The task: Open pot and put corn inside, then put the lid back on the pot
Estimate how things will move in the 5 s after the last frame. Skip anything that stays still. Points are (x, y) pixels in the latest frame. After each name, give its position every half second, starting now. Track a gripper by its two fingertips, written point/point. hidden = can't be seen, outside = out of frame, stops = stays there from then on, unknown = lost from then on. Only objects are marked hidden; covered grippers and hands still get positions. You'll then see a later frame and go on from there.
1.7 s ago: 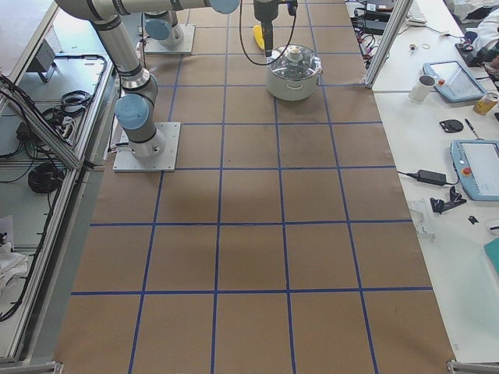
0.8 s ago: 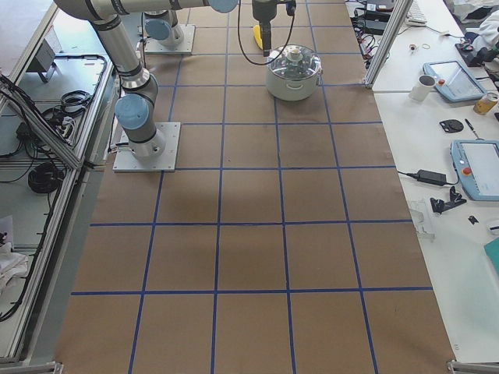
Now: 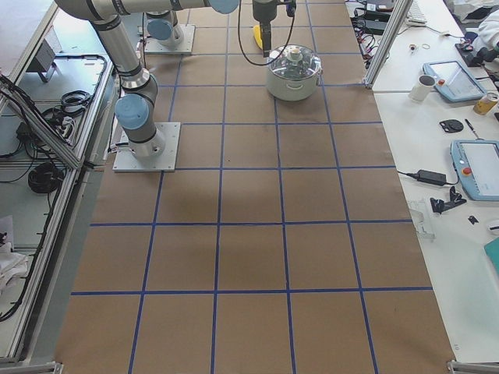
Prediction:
glass pot lid: (294, 61) (294, 61) (294, 61) (294, 61) (294, 61) (294, 61) (294, 60) (293, 58) (293, 48) (282, 44) (267, 42)
robot's left gripper: outside outside/(279, 7) (268, 10)/(283, 15) (265, 19)/(280, 23) (262, 26)/(278, 27) (259, 37)/(274, 36) (257, 41)/(272, 40) (256, 41)/(271, 40) (254, 42)/(269, 42) (255, 45)/(264, 45) (258, 41)/(265, 41)
robot's right gripper: (266, 42)/(267, 57) (266, 43)/(268, 58) (277, 38)/(278, 52) (292, 38)/(291, 50) (298, 49)/(296, 61) (297, 51)/(295, 63) (295, 53)/(294, 63) (294, 54)/(293, 60) (294, 47)/(293, 54) (285, 31)/(285, 38) (267, 29)/(267, 36)

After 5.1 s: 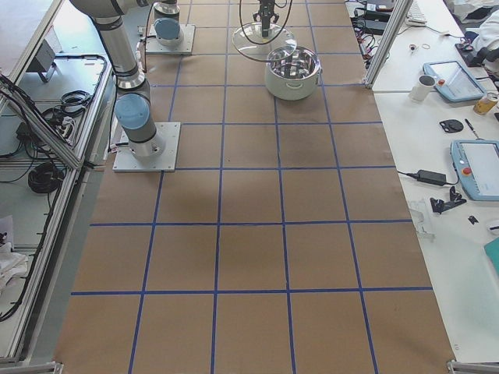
glass pot lid: (264, 41) (265, 44) (265, 46) (265, 46) (265, 46) (266, 47) (267, 49) stops
yellow corn cob: hidden hidden (279, 13) (282, 14) (286, 15) (289, 18) (292, 23) (292, 35) (290, 50) (293, 53) (296, 57)
robot's left gripper: (259, 40)/(266, 40) (264, 32)/(270, 33) (271, 26)/(277, 28) (276, 25)/(280, 28) (282, 22)/(285, 24) (286, 24)/(287, 27) (289, 29)/(290, 32) (291, 39)/(291, 43) (291, 53)/(290, 57) (297, 55)/(296, 59) (298, 60)/(297, 64)

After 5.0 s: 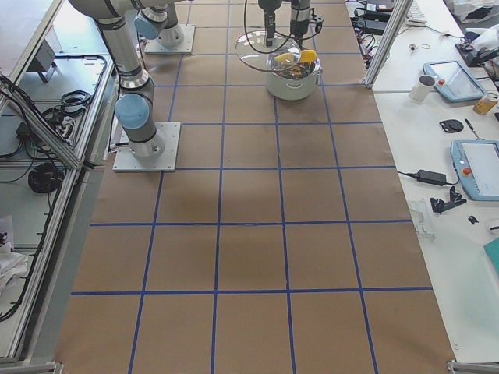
glass pot lid: (268, 51) (268, 51) (268, 51) (268, 51) (269, 51) (269, 51) (272, 51) (282, 49) (288, 48) (290, 51) (292, 55)
yellow corn cob: (296, 57) (296, 57) (296, 57) (296, 57) (294, 65) (293, 72) stops
robot's left gripper: (298, 60)/(297, 64) (298, 60)/(298, 64) (298, 60)/(298, 64) (297, 60)/(297, 65) (297, 54)/(298, 64) (297, 46)/(299, 55) (294, 17)/(298, 26) outside outside outside outside
robot's right gripper: (268, 39)/(269, 46) (268, 40)/(269, 47) (268, 40)/(269, 47) (268, 40)/(269, 47) (268, 40)/(269, 47) (268, 39)/(269, 47) (273, 40)/(274, 48) (285, 39)/(285, 47) (289, 44)/(288, 50) (292, 48)/(291, 55) (294, 50)/(293, 57)

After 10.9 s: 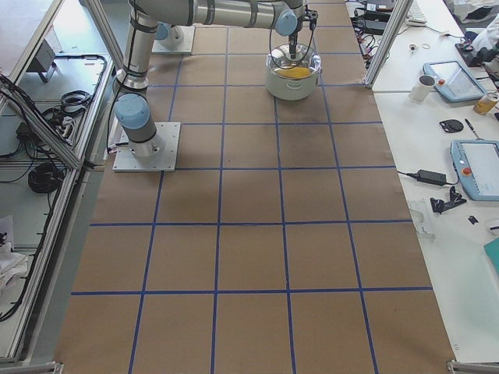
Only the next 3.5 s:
robot's right gripper: (294, 54)/(293, 61) (293, 54)/(293, 61) (293, 55)/(292, 61) (293, 54)/(292, 63) (295, 48)/(294, 61) (277, 39)/(277, 53) (266, 34)/(266, 49) (265, 34)/(264, 48)

